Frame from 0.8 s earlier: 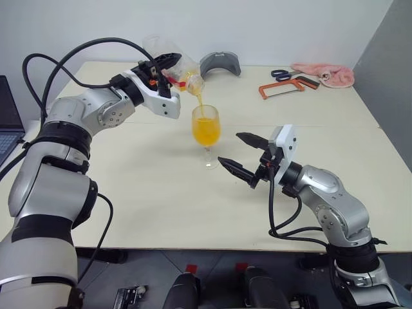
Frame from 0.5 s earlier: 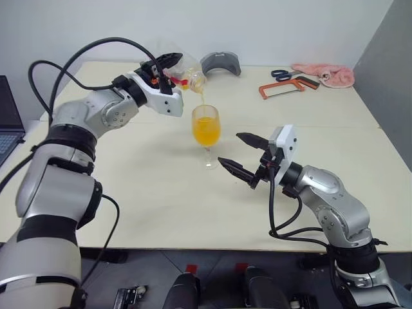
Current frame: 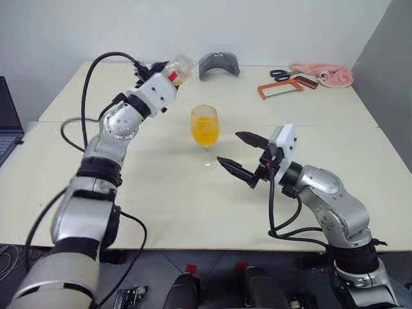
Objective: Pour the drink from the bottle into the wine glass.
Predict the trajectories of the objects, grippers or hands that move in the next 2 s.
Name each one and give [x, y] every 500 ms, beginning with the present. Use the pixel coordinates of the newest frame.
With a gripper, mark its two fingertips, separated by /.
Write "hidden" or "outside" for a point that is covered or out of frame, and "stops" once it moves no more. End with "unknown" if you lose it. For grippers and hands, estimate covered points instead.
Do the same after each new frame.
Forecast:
clear plastic juice bottle: [169, 75] [145, 109] [126, 136] stops
left gripper: [169, 61]/[179, 81] [137, 101]/[155, 110] [111, 134]/[137, 134] [110, 148]/[144, 149] [115, 167]/[144, 168]
right gripper: [235, 133]/[216, 157] [215, 140]/[198, 167] [198, 146]/[184, 176] [217, 151]/[201, 176] [252, 162]/[231, 174]

